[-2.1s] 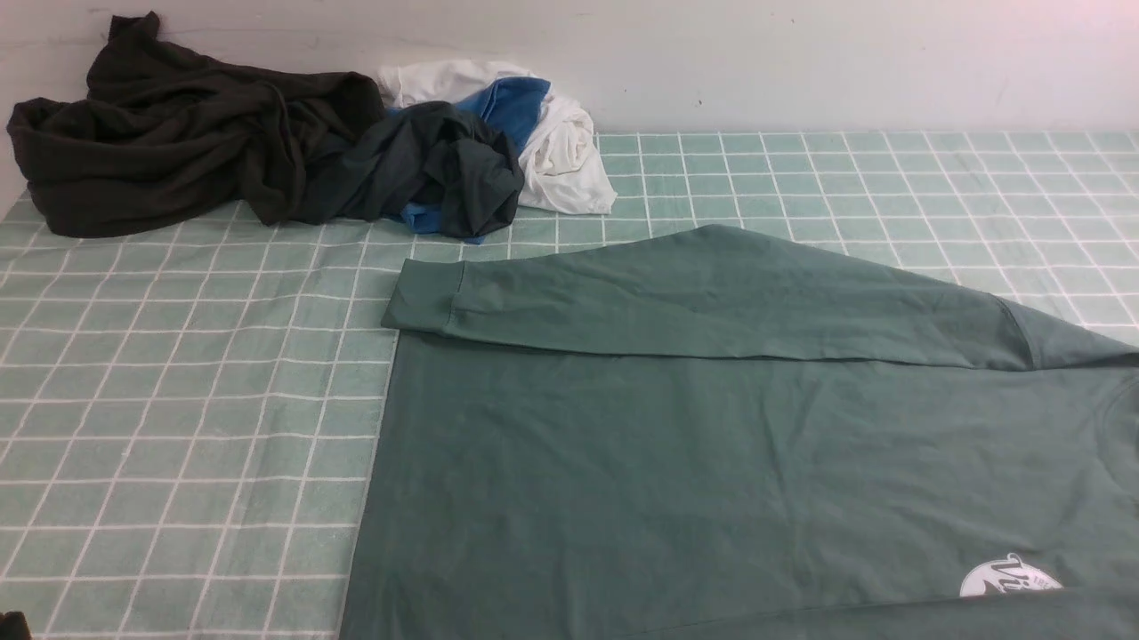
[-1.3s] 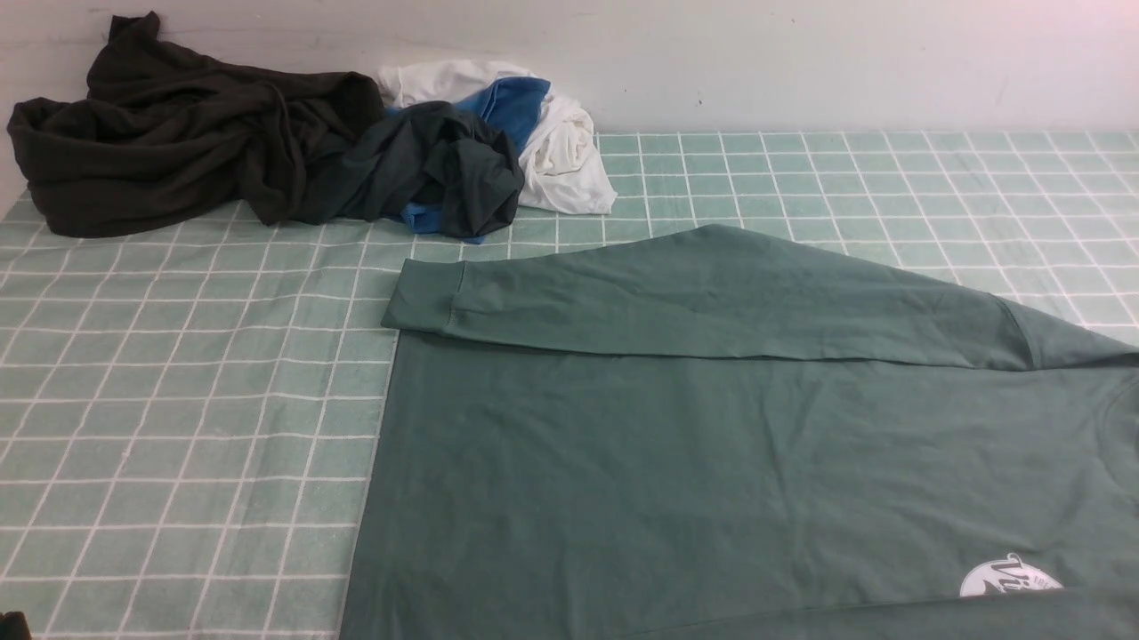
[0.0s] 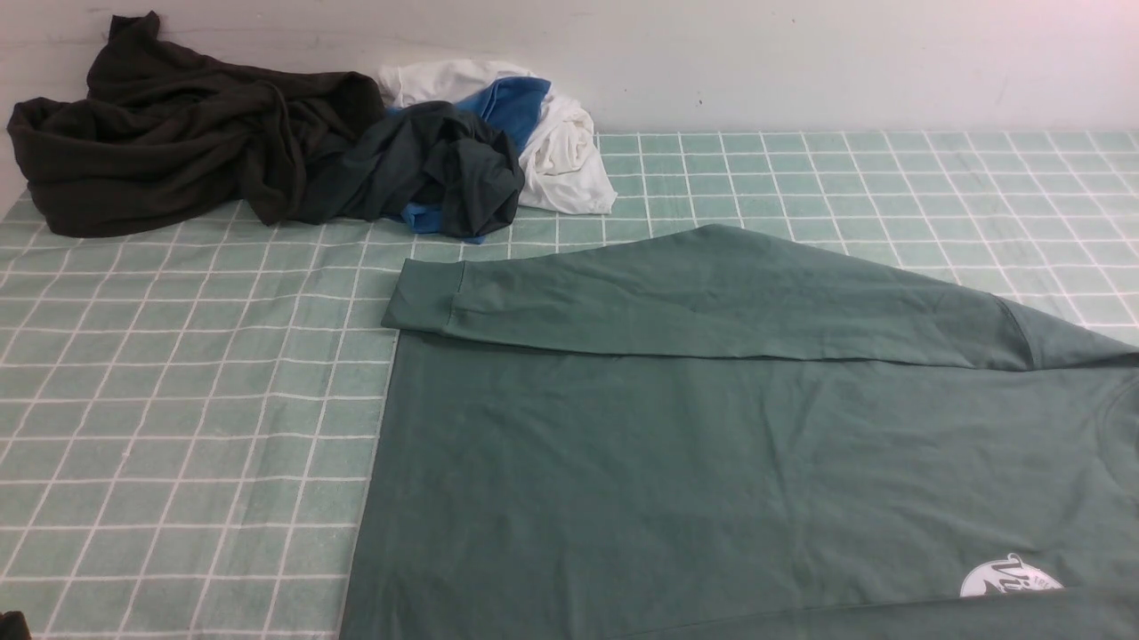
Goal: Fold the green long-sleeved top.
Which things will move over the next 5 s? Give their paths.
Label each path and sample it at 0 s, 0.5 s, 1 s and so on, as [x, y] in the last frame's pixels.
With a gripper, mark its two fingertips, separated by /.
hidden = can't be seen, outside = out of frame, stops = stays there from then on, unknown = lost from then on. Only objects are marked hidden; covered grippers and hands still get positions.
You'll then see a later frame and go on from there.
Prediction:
robot's left gripper: [12, 634]/[12, 634] [103, 620]/[103, 620] [114, 602]/[114, 602] [44, 516]/[44, 516] outside outside outside [442, 422]/[445, 427] [403, 344]/[442, 375] [368, 288]/[415, 293] [404, 305]/[408, 305]
robot's right gripper: outside outside outside outside outside outside [1039, 625]/[1039, 625] [1066, 565]/[1066, 565] [1067, 565]/[1067, 565] [1056, 530]/[1056, 530] [1056, 531]/[1056, 531]

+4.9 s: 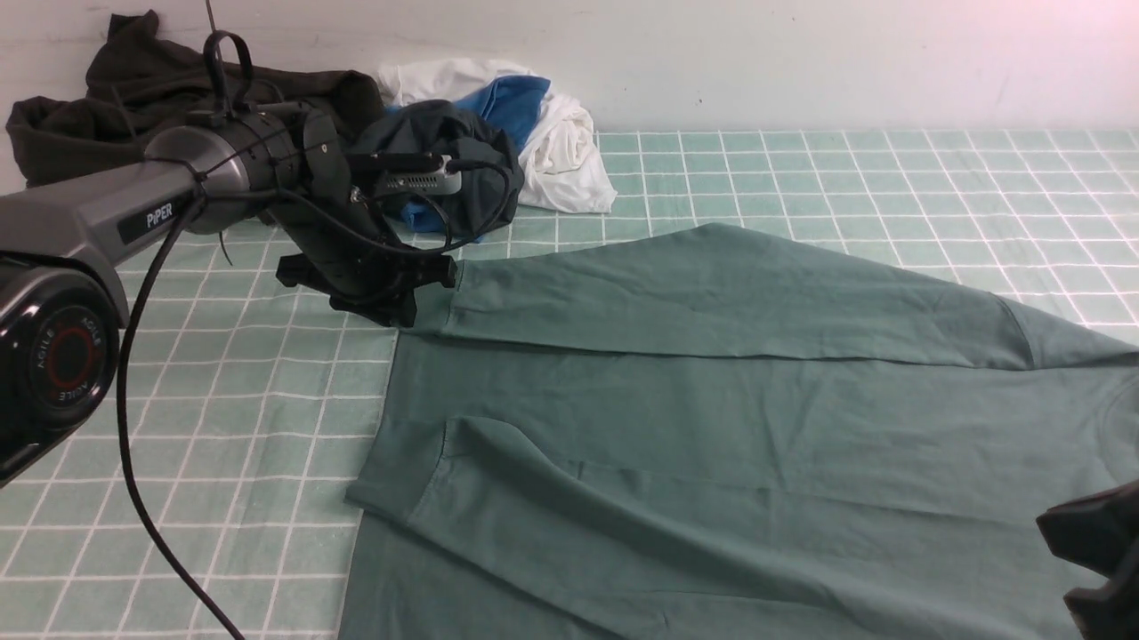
green long-sleeved top: [753, 460] [751, 459] [749, 469] [747, 477] [744, 480] [744, 480] [744, 480] [744, 480] [727, 485] [699, 494] [671, 503]
robot's left gripper: [397, 317]/[412, 318] [399, 271]/[401, 271] [365, 388]/[368, 389] outside outside outside outside outside outside outside outside
robot's right gripper: [1056, 531]/[1056, 531] [1056, 529]/[1056, 529] [1052, 520]/[1052, 520] [1054, 577]/[1054, 577] [1107, 636]/[1107, 636] outside outside outside outside outside outside

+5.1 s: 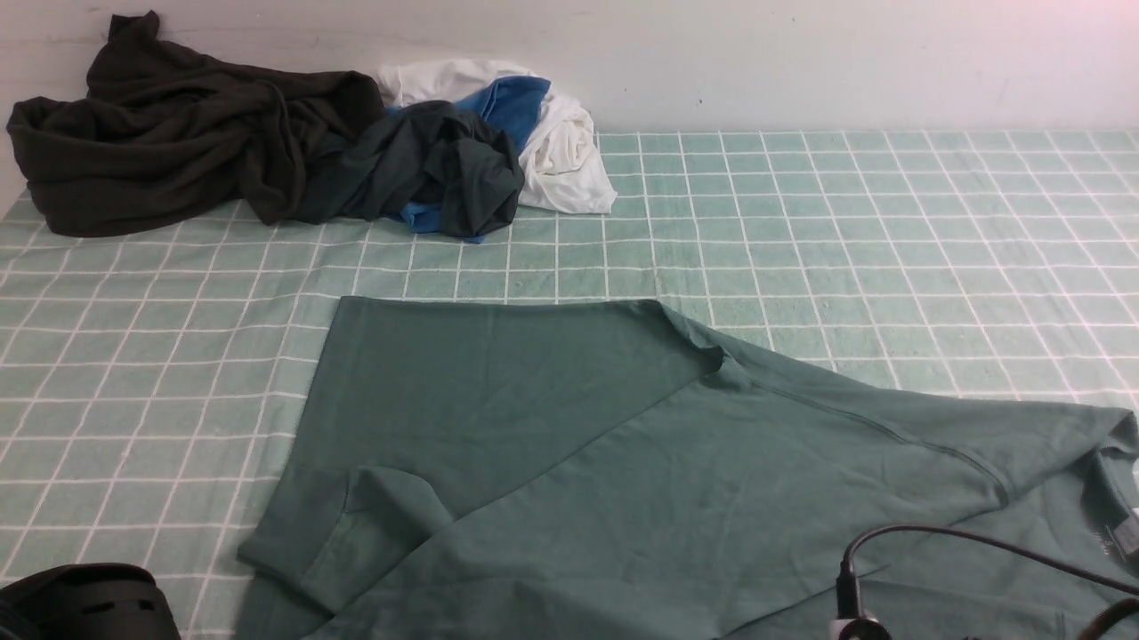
green long-sleeved top: [666, 505] [666, 502] [669, 489] [676, 409] [671, 402] [670, 406] [671, 403] [673, 407] [672, 407] [674, 401] [698, 368]
robot's left gripper: outside outside [240, 601]/[242, 605] [296, 274]/[299, 276] [302, 268]/[313, 277] [313, 246]/[354, 268] [363, 323]/[370, 326] [335, 501]/[336, 501] [337, 501]/[337, 501] [336, 497]/[336, 498] [207, 314]/[207, 314]
robot's right gripper: outside outside [986, 597]/[985, 591] [897, 303]/[898, 299] [805, 287]/[820, 269] [705, 352]/[738, 335] [836, 269]/[875, 259] [1128, 337]/outside [1071, 440]/outside [1094, 449]/[1107, 451] [1005, 166]/[1011, 165]

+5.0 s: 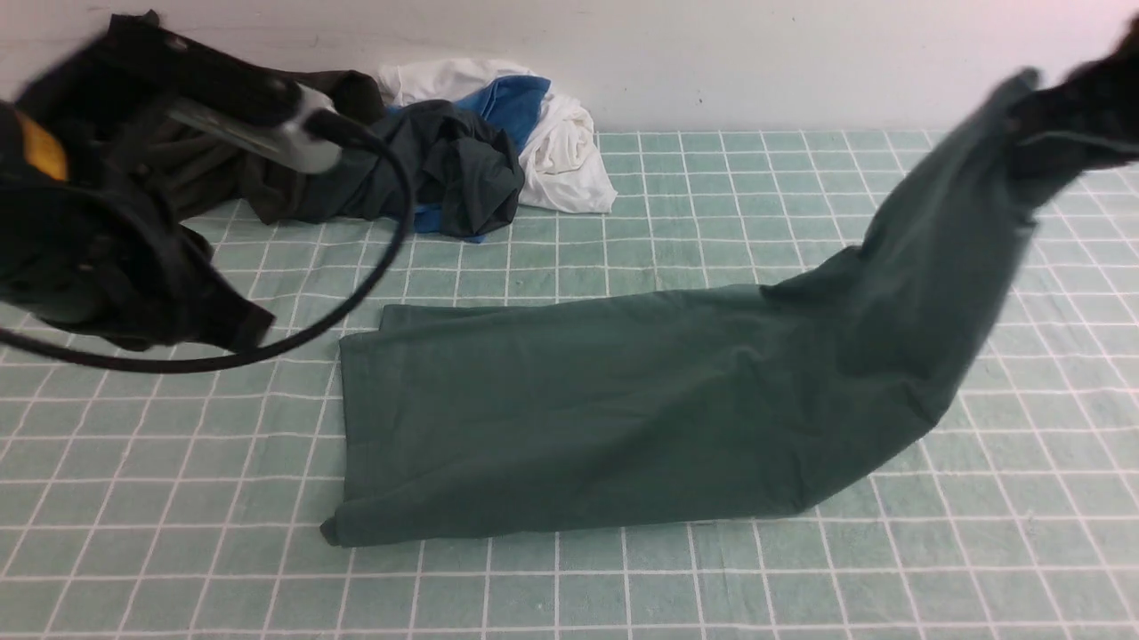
green long-sleeved top: [698, 368] [562, 409] stops
robot's left gripper: [207, 314]/[207, 314] outside outside outside outside stops
robot's right gripper: [1005, 166]/[1011, 165] [429, 299]/[436, 295] [412, 272]/[466, 246] [700, 273]/[704, 269] outside outside outside outside outside stops

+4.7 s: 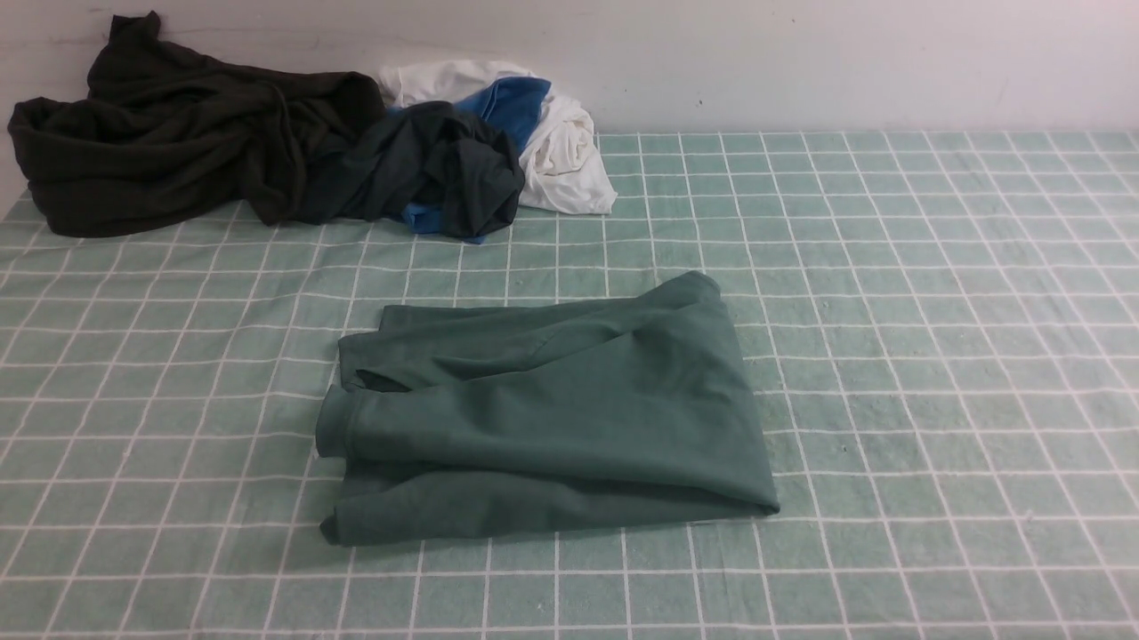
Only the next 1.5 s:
robot's left gripper: outside outside [6, 638]/[6, 638] [6, 638]/[7, 638]

